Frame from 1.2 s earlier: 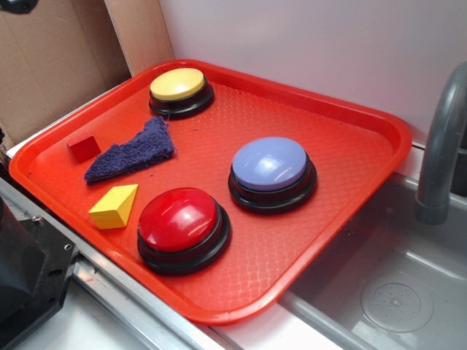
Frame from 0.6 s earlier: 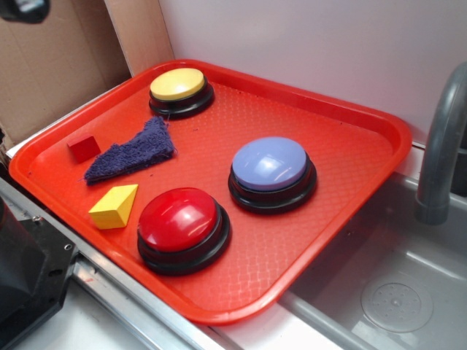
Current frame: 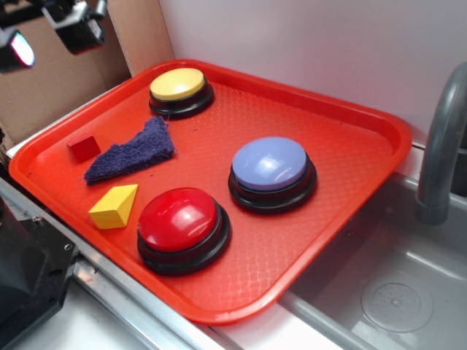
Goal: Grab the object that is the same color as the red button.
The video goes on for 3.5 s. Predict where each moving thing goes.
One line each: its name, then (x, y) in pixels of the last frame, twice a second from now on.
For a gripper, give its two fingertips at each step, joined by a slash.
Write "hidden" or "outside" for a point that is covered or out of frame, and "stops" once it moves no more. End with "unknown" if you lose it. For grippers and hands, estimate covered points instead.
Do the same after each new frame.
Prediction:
red block: (84, 148) (84, 148) (84, 148) (84, 148) (83, 147) (82, 146) (77, 92) (72, 39)
robot's right gripper: (34, 68)/(89, 52) (50, 110)/(99, 85) (60, 136)/(106, 112) (60, 150)/(105, 128) (65, 151)/(103, 132) (68, 147)/(98, 133) (62, 99)/(94, 86) (84, 37)/(118, 33)

